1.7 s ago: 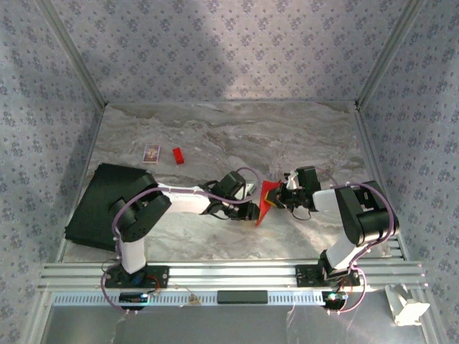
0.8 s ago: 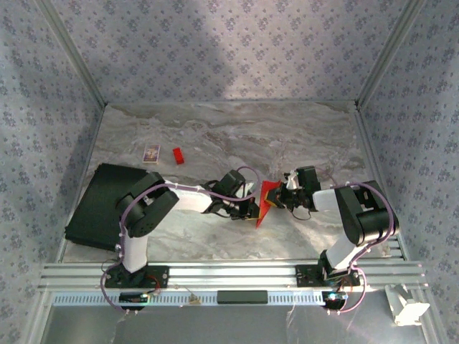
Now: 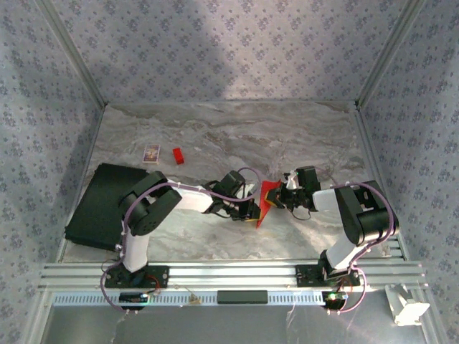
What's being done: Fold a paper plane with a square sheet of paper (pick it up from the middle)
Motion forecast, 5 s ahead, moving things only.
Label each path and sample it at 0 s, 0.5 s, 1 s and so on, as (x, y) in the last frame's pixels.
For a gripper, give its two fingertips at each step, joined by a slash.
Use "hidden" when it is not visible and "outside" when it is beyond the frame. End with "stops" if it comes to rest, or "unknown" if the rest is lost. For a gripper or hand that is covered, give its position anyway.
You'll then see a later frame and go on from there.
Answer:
robot's left gripper: (259, 219)/(261, 219) (259, 220)/(259, 220) (258, 222)/(259, 222) (257, 223)/(258, 223) (256, 225)/(257, 225) (255, 228)/(256, 228) (253, 232)/(254, 232) (255, 215)/(257, 215) (266, 212)/(268, 211) (270, 213)/(272, 213) (265, 218)/(267, 219)

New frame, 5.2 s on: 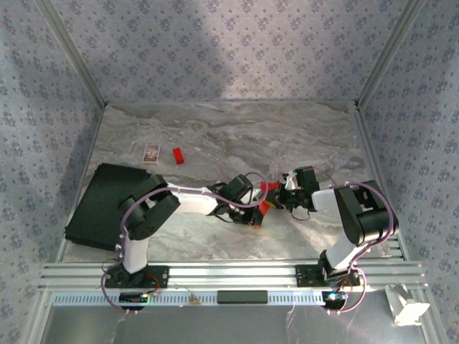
robot's left gripper: (260, 224)/(262, 224) (252, 233)/(254, 233) (262, 206)/(264, 206) (262, 210)/(262, 210) (257, 217)/(257, 217) stops
robot's right gripper: (264, 199)/(265, 200) (264, 199)/(265, 200) (264, 199)/(265, 199) (265, 199)/(266, 199) (265, 198)/(265, 199) (265, 203)/(266, 203) (273, 194)/(274, 194) (279, 189)/(280, 190) (279, 188)/(280, 189) (268, 205)/(268, 205) (268, 204)/(268, 204)

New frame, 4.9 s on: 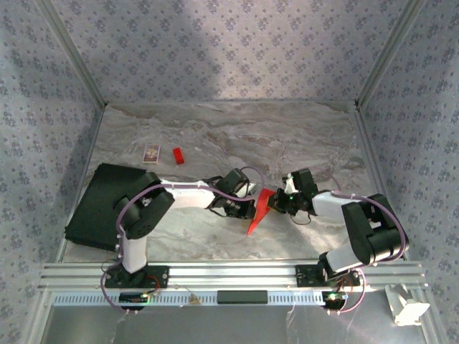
robot's left gripper: (254, 217)/(254, 217) (266, 214)/(266, 214) (267, 214)/(267, 214) (261, 218)/(261, 218) (249, 230)/(249, 230) (252, 218)/(252, 218) (256, 216)/(256, 216) stops
robot's right gripper: (268, 205)/(268, 205) (268, 203)/(268, 204) (268, 203)/(268, 203) (268, 203)/(268, 203) (268, 203)/(268, 203) (268, 203)/(268, 203) (268, 203)/(268, 203) (261, 200)/(261, 200) (279, 192)/(279, 192) (282, 184)/(282, 185) (274, 198)/(274, 199)

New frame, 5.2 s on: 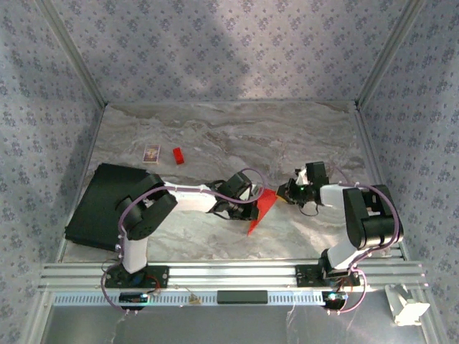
red folded paper: (263, 206) (260, 205) (260, 205) (261, 205) (261, 205) (262, 204) (263, 206) (263, 207) (264, 207) (264, 207) (249, 195)
robot's left gripper: (256, 218)/(256, 218) (249, 212)/(253, 212) (243, 211)/(247, 210) (247, 214)/(251, 214) (247, 214)/(251, 214) (251, 213)/(256, 213) (251, 216)/(257, 216) (255, 219)/(260, 219) (256, 219)/(261, 219) (259, 220)/(262, 220) (249, 212)/(250, 212)
robot's right gripper: (276, 194)/(277, 194) (278, 196)/(280, 198) (270, 207)/(272, 209) (266, 211)/(269, 213) (266, 212)/(269, 213) (266, 212)/(269, 213) (266, 211)/(268, 212) (268, 213)/(269, 214) (268, 214)/(270, 215) (268, 214)/(269, 215) (271, 211)/(273, 212)

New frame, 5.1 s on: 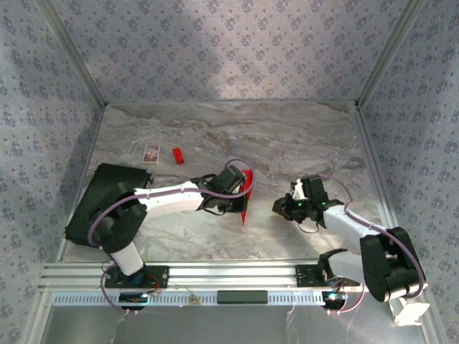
red folded paper: (245, 191) (228, 190) (228, 191) (228, 193) (229, 193) (229, 195) (234, 193) stops
robot's left gripper: (245, 207)/(245, 207) (227, 206)/(227, 206) (227, 207)/(227, 207) (226, 209)/(228, 209) (227, 210)/(229, 210) (226, 211)/(229, 211) (227, 210)/(231, 211) (232, 206)/(239, 207) (233, 206)/(240, 206) (232, 204)/(242, 204) (210, 185)/(228, 185)
robot's right gripper: (272, 209)/(273, 210) (269, 207)/(271, 208) (269, 205)/(271, 207) (269, 206)/(271, 207) (269, 207)/(271, 208) (269, 206)/(271, 208) (269, 206)/(271, 208) (270, 205)/(273, 207) (275, 203)/(278, 205) (276, 203)/(280, 205) (290, 178)/(302, 184)

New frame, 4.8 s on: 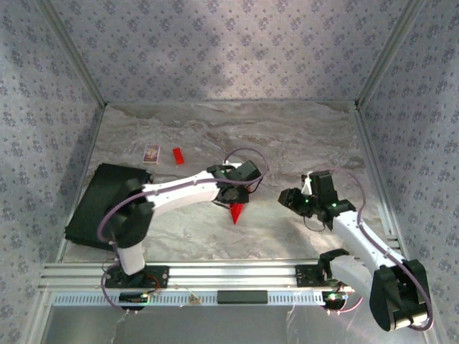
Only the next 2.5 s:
robot's left gripper: (230, 196)/(241, 196) (161, 171)/(187, 169) (123, 170)/(150, 165) (122, 169)/(147, 163) (123, 166)/(147, 161) (128, 164)/(152, 161)
robot's right gripper: (280, 198)/(286, 202) (307, 169)/(326, 173) (312, 167)/(332, 169) (305, 164)/(324, 163) (305, 164)/(330, 164) (306, 164)/(330, 164)

